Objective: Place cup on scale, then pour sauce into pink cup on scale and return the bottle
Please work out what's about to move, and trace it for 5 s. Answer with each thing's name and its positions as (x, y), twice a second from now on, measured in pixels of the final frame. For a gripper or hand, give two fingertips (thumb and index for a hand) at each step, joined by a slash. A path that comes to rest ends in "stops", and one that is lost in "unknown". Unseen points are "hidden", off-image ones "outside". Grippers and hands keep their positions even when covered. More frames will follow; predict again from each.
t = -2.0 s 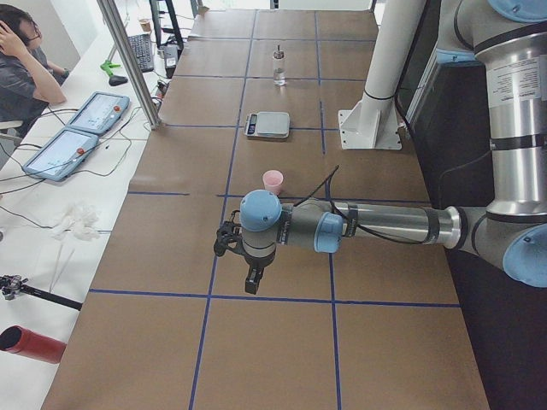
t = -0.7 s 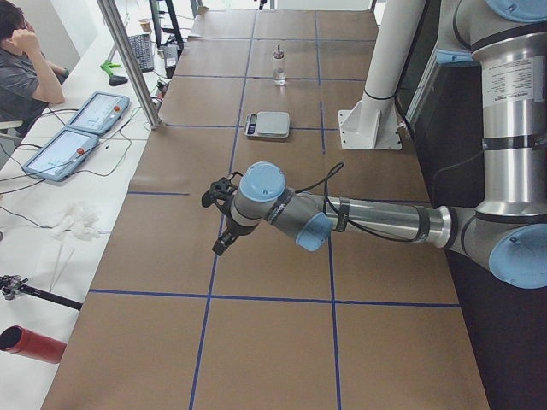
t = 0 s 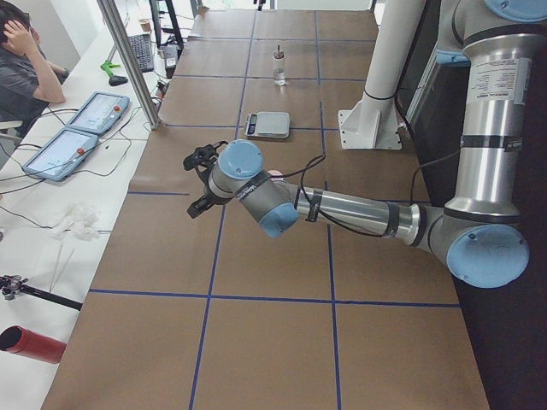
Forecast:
pink cup: (273, 183) hidden (273, 183) (273, 183) (272, 175) (270, 158) (268, 142) (269, 126) (269, 112) stops
person's hand: (8, 33)/(13, 21) (10, 37)/(16, 29) (7, 38)/(7, 31) (5, 38)/(4, 32) (6, 37)/(5, 31) (9, 35)/(10, 29) (12, 33)/(15, 27) (9, 36)/(11, 31) (7, 39)/(9, 35) (11, 40)/(15, 35) (15, 41)/(22, 34)
robot's left gripper: (198, 212)/(222, 195) (221, 193)/(236, 173) (257, 189)/(263, 170) (273, 192)/(275, 180) (274, 190)/(275, 184) (274, 181)/(274, 180) (268, 143)/(268, 143) (266, 114)/(266, 114) (270, 112)/(270, 112) (271, 114)/(271, 112) (274, 116)/(275, 107)

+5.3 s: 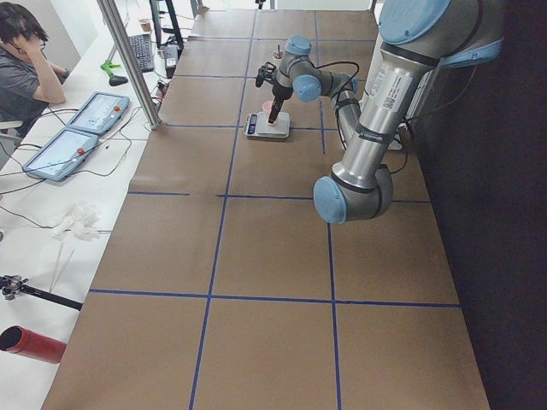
person's hand: (17, 42)/(26, 34) (26, 38)/(30, 29) (35, 34)/(34, 25) (41, 35)/(40, 26) (45, 38)/(46, 31) (48, 41)/(50, 35) (38, 40)/(37, 32) (27, 39)/(23, 30) (13, 35)/(14, 22) (8, 35)/(8, 22) (6, 36)/(5, 25)
robot's left gripper: (270, 123)/(275, 108) (227, 161)/(242, 148) (197, 263)/(218, 240) (217, 294)/(234, 266) (226, 287)/(239, 256) (229, 284)/(242, 254) (232, 284)/(245, 254) stops
robot's right gripper: (261, 12)/(258, 7) (267, 15)/(266, 12) (278, 25)/(277, 22) (292, 40)/(290, 34) (299, 61)/(297, 53) (296, 75)/(293, 66) (291, 75)/(288, 66) (282, 73)/(279, 63) (276, 77)/(273, 66) (275, 75)/(273, 66) (275, 69)/(273, 62)

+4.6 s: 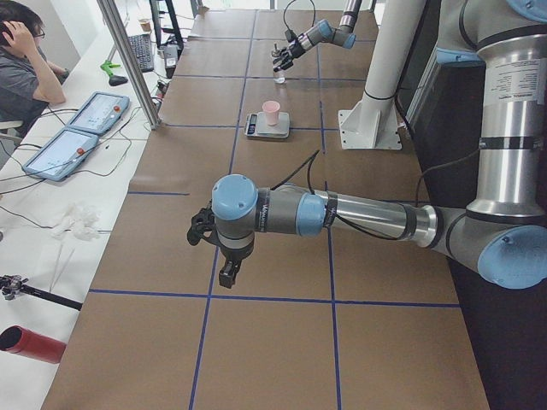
clear glass sauce bottle: (279, 66) (274, 62) (269, 58) (261, 60) (257, 66) (258, 71) (259, 72) (259, 69) stops
person's hand: (7, 36)/(6, 23) (5, 37)/(5, 26) (3, 37)/(3, 28) (3, 38)/(3, 30) (3, 39)/(2, 33) (3, 41)/(2, 35) (7, 39)/(7, 33) (20, 36)/(21, 29) (31, 33)/(34, 26) (31, 34)/(36, 26) (32, 34)/(38, 27)
robot's right gripper: (275, 73)/(273, 66) (274, 68)/(272, 61) (268, 65)/(266, 57) (259, 66)/(256, 56) (251, 80)/(248, 67) (256, 81)/(252, 68) (254, 80)/(251, 68) (254, 75)/(251, 65) stops

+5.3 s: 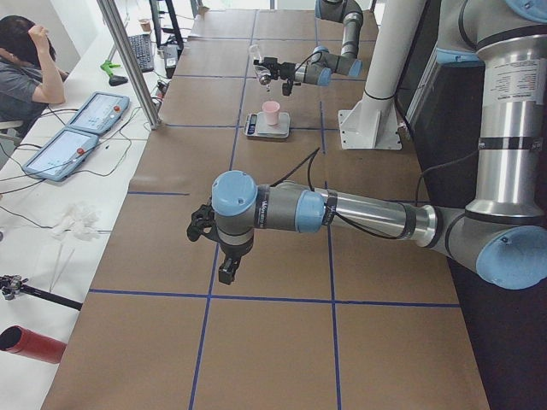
person's hand: (32, 34)/(39, 27) (36, 35)/(47, 30) (38, 36)/(54, 33) (39, 36)/(55, 34) (40, 37)/(57, 34) stops

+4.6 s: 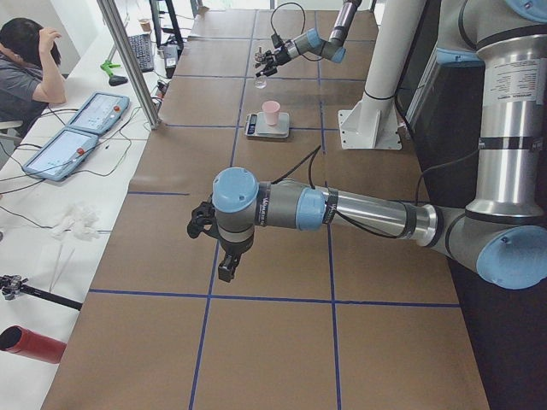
robot's right gripper: (257, 77)/(255, 69) (258, 68)/(258, 61) (260, 68)/(259, 61) (263, 72)/(263, 65) (264, 73)/(264, 66) (264, 73)/(264, 66) (266, 74)/(266, 65) (270, 76)/(269, 66) (278, 78)/(276, 67) (285, 64)/(282, 53) (277, 44)/(273, 33)

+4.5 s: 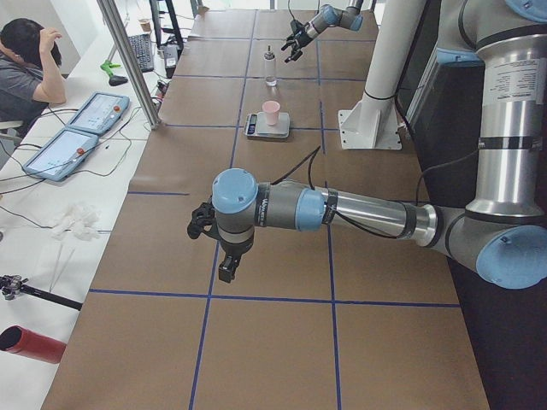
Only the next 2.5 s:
robot's right gripper: (285, 64)/(282, 53) (277, 45)/(273, 34) (272, 19)/(268, 10) (278, 12)/(275, 4) (286, 10)/(286, 3) (286, 10)/(286, 4)

